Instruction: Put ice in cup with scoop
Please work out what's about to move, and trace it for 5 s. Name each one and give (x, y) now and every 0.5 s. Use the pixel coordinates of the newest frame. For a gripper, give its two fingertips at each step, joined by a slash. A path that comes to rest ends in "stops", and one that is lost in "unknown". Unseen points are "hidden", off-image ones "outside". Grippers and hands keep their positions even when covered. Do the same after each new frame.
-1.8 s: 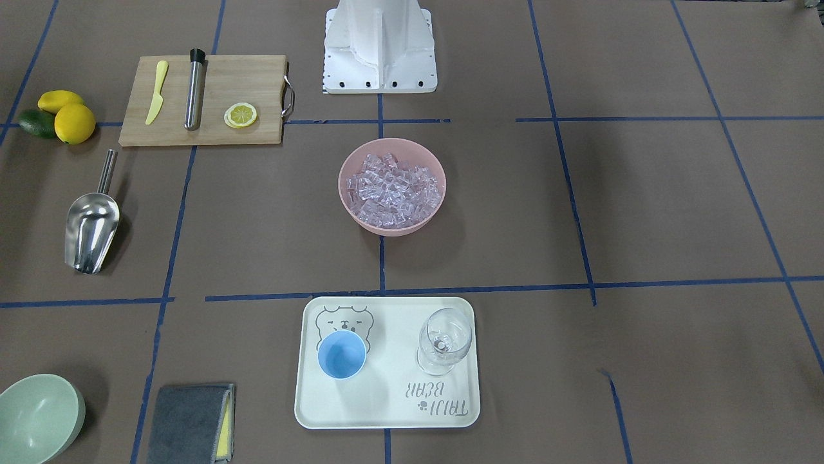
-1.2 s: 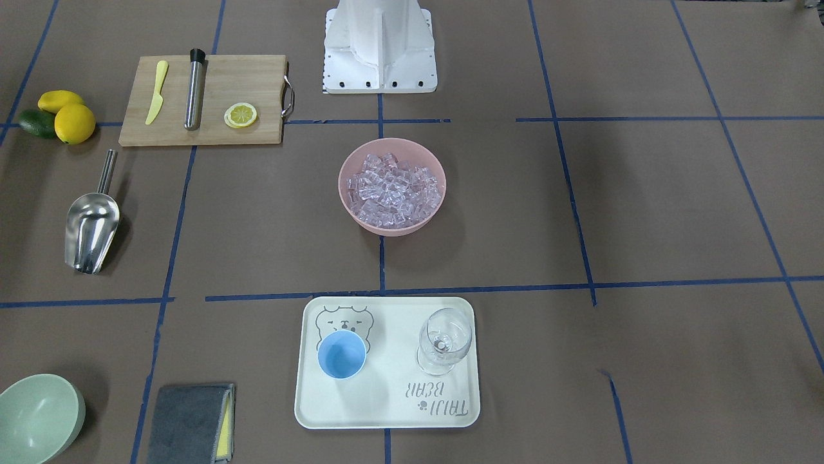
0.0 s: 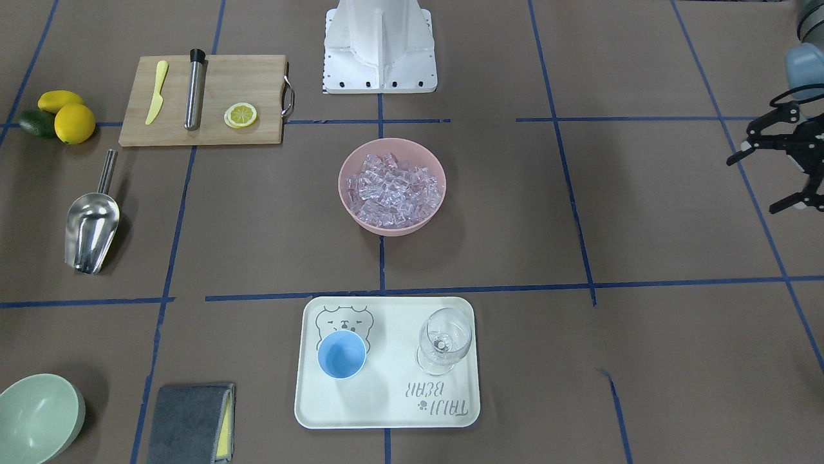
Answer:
metal scoop: (94, 220) (94, 220) (94, 220) (94, 220) (94, 220) (94, 220) (87, 222) (72, 225) (65, 225) (76, 220) (106, 213)
robot's left gripper: (769, 208)/(729, 164) (707, 216)/(675, 170) (675, 231)/(644, 186) (663, 231)/(634, 187) (658, 232)/(630, 188) (656, 231)/(628, 187) (655, 233)/(626, 189) (647, 240)/(617, 196) (642, 239)/(612, 194) stops
robot's right gripper: outside outside (43, 188)/outside (101, 169)/(56, 168) (123, 171)/(79, 170) (132, 173)/(89, 173) (125, 176)/(107, 175) (114, 178)/(104, 178) (96, 177)/(85, 179) (97, 181)/(85, 186) (104, 185)/(91, 191)

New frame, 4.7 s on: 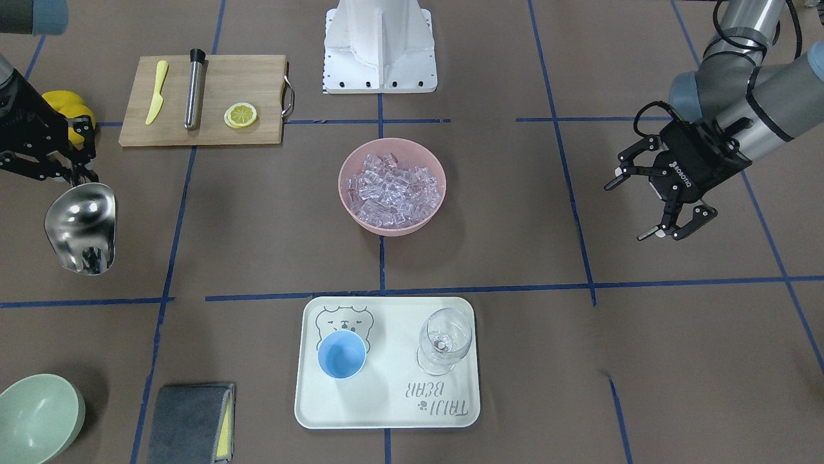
metal scoop: (80, 218) (119, 211) (158, 204) (195, 195) (227, 182) (258, 168) (269, 161) (281, 158) (287, 157) (293, 157) (304, 163)
robot's left gripper: (639, 237)/(609, 191) (638, 236)/(608, 191) (610, 232)/(584, 187) (559, 223)/(540, 178) (502, 221)/(488, 179) (479, 212)/(468, 173) (458, 208)/(450, 169) (449, 210)/(442, 171) (443, 211)/(435, 174) stops
robot's right gripper: (97, 182)/(84, 188) (109, 187)/(96, 193) (123, 193)/(112, 201) (155, 175)/(146, 184) (191, 156)/(184, 165) (199, 153)/(193, 162) (206, 143)/(200, 151) (220, 144)/(216, 153) (227, 138)/(223, 148) (229, 139)/(227, 149) (247, 147)/(246, 158)

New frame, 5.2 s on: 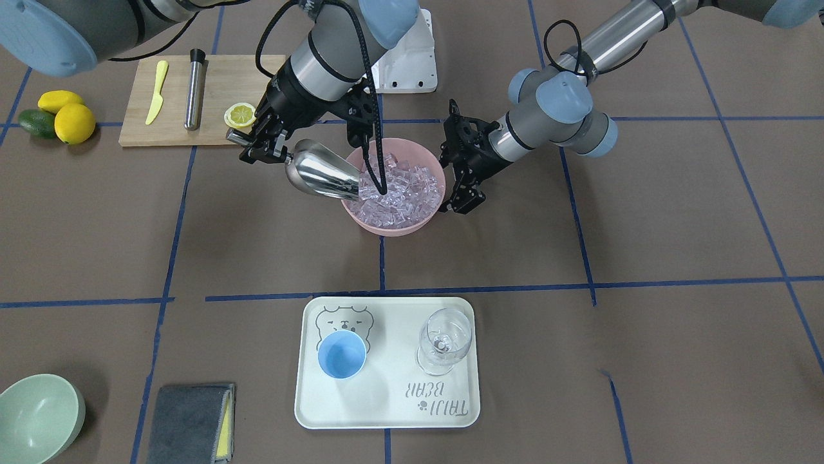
metal scoop: (309, 165) (315, 166) (321, 167) (326, 168) (328, 168) (334, 172) (340, 176) (344, 182) (349, 187) (353, 191) (356, 193)
robot's right gripper: (247, 150)/(246, 160) (245, 153)/(244, 164) (256, 157)/(255, 168) (266, 147)/(267, 158) (269, 146)/(270, 157) (277, 157)/(278, 167) (285, 164)/(287, 173) (292, 176)/(294, 186) (296, 189)/(298, 198) (293, 196)/(295, 205) (296, 201)/(297, 209)

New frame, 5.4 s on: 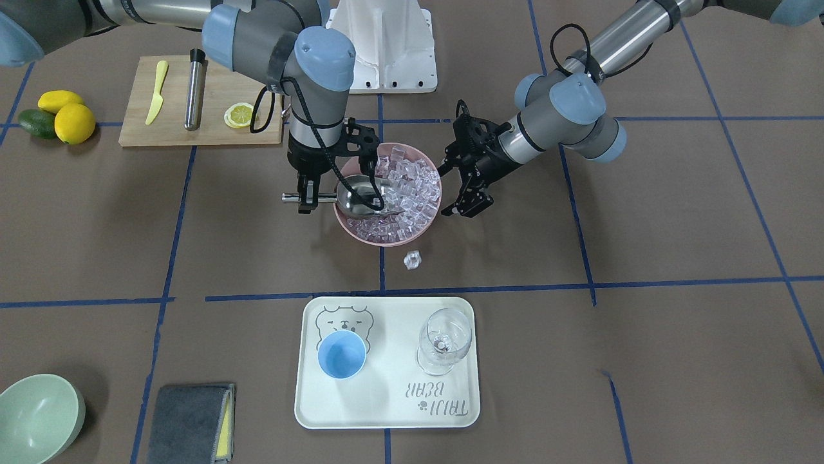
metal scoop: (358, 195) (363, 191) (368, 187) (367, 186) (359, 187) (337, 193) (314, 202) (296, 217) (278, 233) (266, 249) (276, 268)
portion of clear ice cubes: (393, 195) (392, 191) (391, 187) (386, 186) (377, 187) (355, 197) (331, 210) (311, 227) (291, 244) (277, 262) (286, 279)
single clear ice cube: (412, 259) (402, 267) (392, 276) stops
robot's left gripper: (444, 213)/(436, 177) (445, 213)/(437, 178) (446, 215)/(438, 178) (449, 217)/(440, 179) (484, 223)/(471, 185) (517, 232)/(497, 193) (576, 254)/(544, 216) (631, 267)/(592, 236) (659, 271)/(610, 241) (690, 281)/(637, 259) (719, 283)/(664, 267)
robot's right gripper: (304, 203)/(304, 212) (309, 204)/(309, 212) (312, 198)/(312, 207) (311, 192)/(310, 201) (297, 194)/(295, 204) (281, 192)/(277, 202) (260, 189)/(253, 200) (253, 191)/(244, 201) (240, 196)/(231, 205) (229, 210)/(218, 219) (238, 223)/(228, 231)

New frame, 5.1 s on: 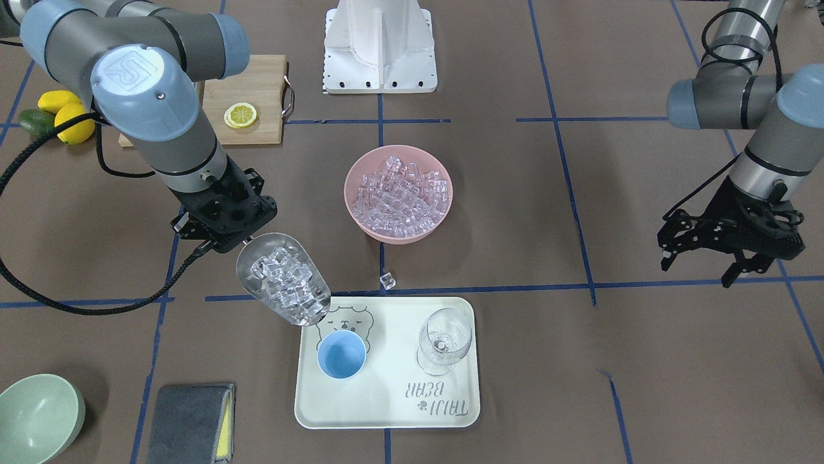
metal scoop: (278, 271) (286, 282) (293, 293) (289, 298) (286, 302) (281, 307) (273, 303) (264, 299) (246, 291) (223, 280) (192, 271)
portion of clear ice cubes: (287, 282) (296, 293) (304, 303) (303, 309) (302, 315) (302, 322) (319, 336) (336, 350) (342, 356) stops
robot's left gripper: (722, 282)/(666, 267) (744, 282)/(687, 269) (768, 281)/(708, 268) (766, 276)/(709, 262) stops
robot's right gripper: (242, 225)/(231, 233) (252, 231)/(242, 239) (257, 244)/(247, 252) (248, 248)/(238, 257) (236, 250)/(226, 258) (226, 249)/(216, 258) (214, 250)/(205, 260) (205, 250)/(196, 260) (193, 247)/(184, 258) (184, 244)/(175, 255) (124, 223)/(113, 233)

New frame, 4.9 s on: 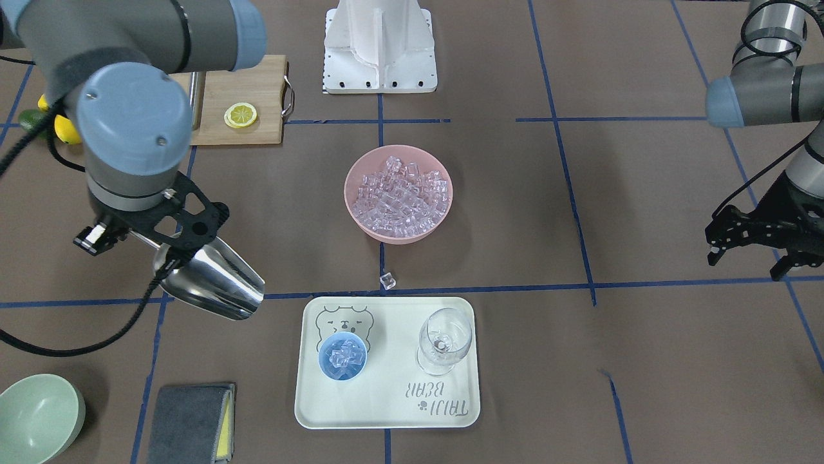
metal scoop: (202, 271) (119, 274) (54, 273) (25, 263) (59, 238) (93, 214) (101, 215) stops
robot's left gripper: (771, 275)/(713, 261) (776, 272)/(718, 257) (784, 270)/(725, 255) (785, 268)/(725, 252) (785, 266)/(725, 251) (786, 265)/(726, 249) (786, 265)/(726, 249) (786, 265)/(726, 250) (788, 262)/(728, 249) outside/(775, 238) outside
robot's right gripper: (133, 224)/(123, 235) (58, 206)/(43, 214) (37, 209)/(20, 214) (49, 197)/(33, 197) (84, 178)/(72, 177) (121, 166)/(110, 165) (125, 166)/(115, 165) (136, 166)/(106, 163) (125, 170)/(76, 166) (32, 183)/outside outside

